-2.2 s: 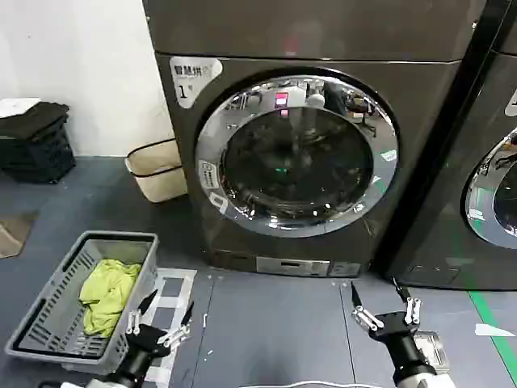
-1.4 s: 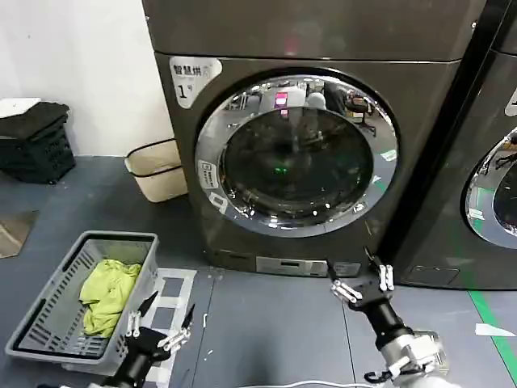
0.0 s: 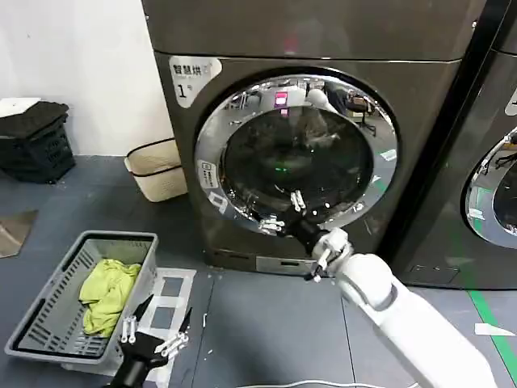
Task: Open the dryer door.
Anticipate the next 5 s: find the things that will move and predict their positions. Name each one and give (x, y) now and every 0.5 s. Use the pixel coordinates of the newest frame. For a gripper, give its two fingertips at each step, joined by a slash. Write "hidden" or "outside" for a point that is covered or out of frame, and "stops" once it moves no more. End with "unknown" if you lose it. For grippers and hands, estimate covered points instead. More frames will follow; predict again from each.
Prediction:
round chrome-rimmed dryer door: (296, 156) (296, 156) (296, 156) (296, 156) (294, 157) (293, 163) (292, 171) (291, 179) (300, 195) (312, 211) (326, 222)
robot's left gripper: (152, 301)/(187, 312) (152, 301)/(187, 312) (151, 301)/(187, 312) (151, 301)/(187, 312) (151, 302)/(187, 313) (150, 302)/(186, 313) (141, 296)/(177, 308) (132, 284)/(167, 297) (125, 264)/(159, 278) (139, 239)/(168, 256) (154, 221)/(179, 241)
robot's right gripper: (240, 208)/(263, 188) (223, 202)/(245, 181) (207, 199)/(227, 178) (196, 202)/(215, 180) (190, 206)/(208, 183) (187, 220)/(201, 193) (186, 243)/(195, 211) (208, 279)/(205, 241) (241, 315)/(227, 272) (277, 330)/(261, 283) (315, 364)/(297, 309)

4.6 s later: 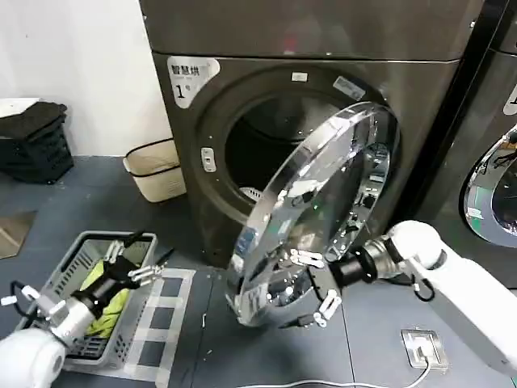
round chrome-rimmed dryer door: (315, 214) (329, 225) (341, 234) (349, 239) (385, 249) (431, 254) (460, 248) (477, 238) (490, 228) (490, 217) (490, 207)
robot's left gripper: (141, 236)/(168, 253) (166, 220)/(189, 241) (244, 230)/(262, 258) (294, 234)/(311, 266) (321, 236)/(338, 271) (357, 237)/(373, 273) (396, 236)/(413, 275) (422, 232)/(437, 271) (439, 217)/(451, 256) (443, 198)/(456, 235) (439, 192)/(453, 228)
robot's right gripper: (285, 334)/(268, 286) (322, 367)/(306, 311) (372, 341)/(371, 289) (486, 287)/outside outside outside outside stops

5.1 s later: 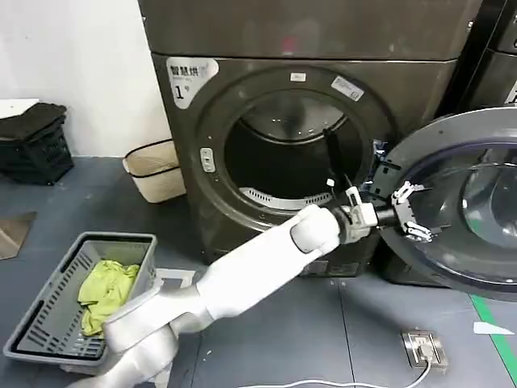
robot's left gripper: (441, 193)/(456, 230) (418, 213)/(434, 252) (362, 224)/(378, 262) (291, 227)/(310, 260) (223, 241)/(247, 264) (160, 259)/(188, 267) (104, 273)/(135, 267) (77, 294)/(110, 281) (48, 298)/(81, 281) (36, 307)/(70, 289) (23, 316)/(58, 296)

